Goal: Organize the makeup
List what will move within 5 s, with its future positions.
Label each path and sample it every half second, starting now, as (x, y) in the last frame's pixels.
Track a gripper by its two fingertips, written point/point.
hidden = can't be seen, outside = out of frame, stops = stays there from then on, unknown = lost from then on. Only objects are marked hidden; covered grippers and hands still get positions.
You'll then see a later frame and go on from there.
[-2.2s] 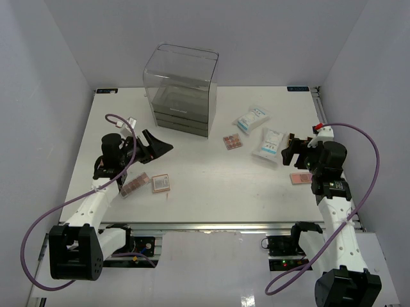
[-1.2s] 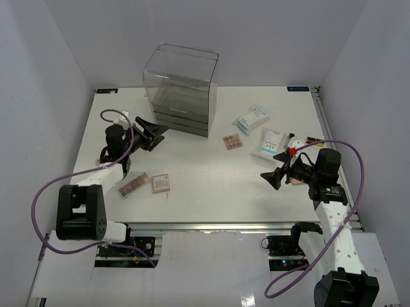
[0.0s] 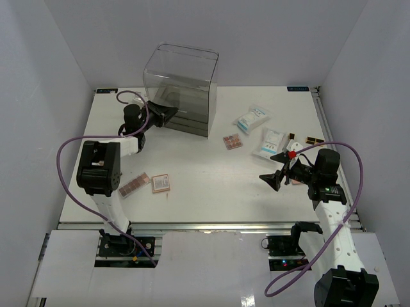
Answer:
robot's left gripper: (177, 110)/(177, 109) (177, 110)/(177, 110) (174, 108)/(174, 107) (174, 108)/(174, 108) (174, 108)/(174, 107) (174, 107)/(174, 107) (164, 111)/(166, 106) (153, 148)/(162, 140) (155, 185)/(170, 177) (148, 187)/(164, 180) (154, 187)/(171, 181)
robot's right gripper: (259, 175)/(270, 157) (258, 177)/(267, 159) (228, 148)/(235, 133) (207, 115)/(215, 110) (202, 104)/(209, 102) (200, 104)/(202, 103) (201, 102)/(202, 102) (202, 101)/(202, 101) (202, 104)/(203, 103) stops

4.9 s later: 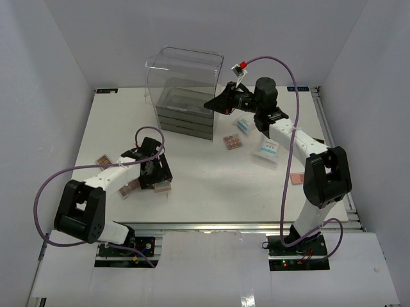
square orange-edged palette with white label: (161, 184) (162, 183) (162, 183) (164, 182) (168, 175) (177, 145) (177, 132) (182, 112) (185, 107) (186, 105) (187, 104)
robot's left gripper: (154, 187)/(170, 181) (154, 187)/(171, 182) (154, 187)/(171, 182) (156, 186)/(171, 181) (165, 173)/(179, 166) (174, 153)/(184, 146) (176, 138)/(182, 129) (184, 116)/(187, 106) (188, 113)/(190, 102) (191, 109)/(189, 97) (192, 107)/(188, 94)

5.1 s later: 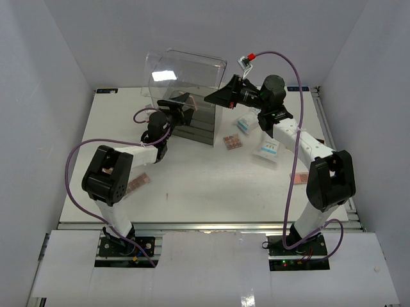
square orange-edged palette with white label: (187, 104) (184, 103) (178, 109) stops
long pink-brown eyeshadow palette: (134, 185) (134, 185) (134, 185) (134, 185) (134, 185) (134, 185) (134, 184) (134, 183) (134, 182) (134, 180) (150, 158)
robot's left gripper: (192, 107)/(188, 94) (193, 106)/(188, 89) (195, 106)/(191, 90) (188, 129)/(190, 114) (164, 163)/(174, 150) (143, 182)/(149, 162) (142, 192)/(142, 173) (136, 189)/(134, 172) (136, 189)/(135, 173) (138, 187)/(138, 175) (157, 163)/(160, 150)

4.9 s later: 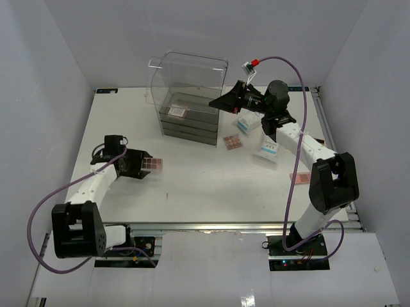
long pink-brown eyeshadow palette: (145, 164) (170, 137) (182, 122) (187, 116) (189, 107) (192, 104) (195, 109) stops
robot's left gripper: (149, 171)/(151, 158) (172, 144)/(175, 133) (184, 128)/(186, 117) (192, 118)/(193, 107) (194, 114)/(194, 102) (195, 116)/(194, 100) (195, 117)/(195, 100) (187, 148)/(188, 136) (173, 134)/(175, 128) (173, 126)/(176, 119) (176, 118)/(176, 109)

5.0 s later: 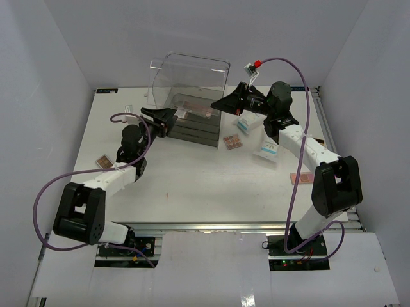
small square palette with round pans: (233, 141) (233, 141) (233, 141) (233, 141) (233, 141) (233, 141) (233, 141) (236, 143) (238, 149) (227, 171) hidden
robot's left gripper: (176, 116)/(177, 107) (177, 109)/(177, 101) (174, 109)/(174, 99) (172, 109)/(172, 99) (173, 109)/(172, 99) (172, 109)/(170, 98) (171, 108)/(170, 98) (171, 108)/(170, 98) (171, 106)/(169, 95) (171, 99)/(169, 88) (171, 99)/(169, 88)
robot's right gripper: (211, 104)/(211, 104) (214, 108)/(217, 104) (245, 126)/(257, 116) (234, 152)/(249, 146) (227, 147)/(243, 141) (225, 143)/(241, 138) (226, 144)/(242, 139) (227, 144)/(242, 139) (234, 151)/(246, 142) (220, 175)/(219, 157) (199, 144)/(196, 126)

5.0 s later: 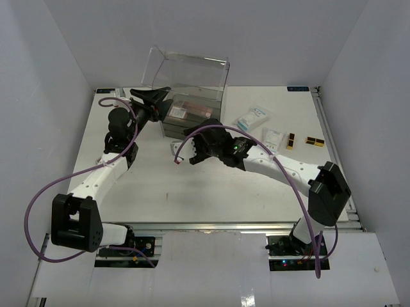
robot's right gripper: (199, 145)/(196, 128) (198, 124)/(195, 109) (201, 117)/(195, 104) (205, 118)/(197, 101) (203, 131)/(194, 114) (236, 176)/(229, 152) (293, 172)/(310, 161) (298, 174)/(316, 171) (301, 169)/(315, 158) (312, 178)/(315, 160) (316, 184)/(313, 165)

